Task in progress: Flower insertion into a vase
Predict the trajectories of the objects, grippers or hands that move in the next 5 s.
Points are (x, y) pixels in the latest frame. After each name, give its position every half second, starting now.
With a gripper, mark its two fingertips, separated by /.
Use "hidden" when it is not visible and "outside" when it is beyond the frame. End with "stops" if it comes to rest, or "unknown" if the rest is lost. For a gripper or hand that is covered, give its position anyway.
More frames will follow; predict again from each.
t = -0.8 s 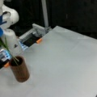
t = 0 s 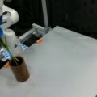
green-stemmed flower: (5, 47) (6, 47) (6, 47) (6, 47) (6, 48) (7, 49) (7, 50) (7, 51) (7, 53) (8, 54) (8, 55)
green-stemmed flower: (7, 48) (6, 50) (5, 51) (5, 52) (5, 52) stops
gripper: outside outside outside outside outside outside outside (2, 49)/(3, 49) (5, 52)/(5, 52) (6, 54)/(7, 53) (7, 55)/(8, 54)

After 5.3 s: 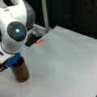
green-stemmed flower: (8, 55) (8, 55) (7, 56) (6, 57) (5, 58) stops
gripper: (8, 55)/(9, 55) (8, 56)/(9, 55) (5, 58)/(12, 53) (3, 60)/(15, 51) (6, 55)/(18, 47) (10, 52)/(23, 44) (12, 47)/(25, 38) (13, 46)/(26, 38) (15, 45)/(28, 37) (18, 44)/(30, 36) (21, 41)/(33, 33)

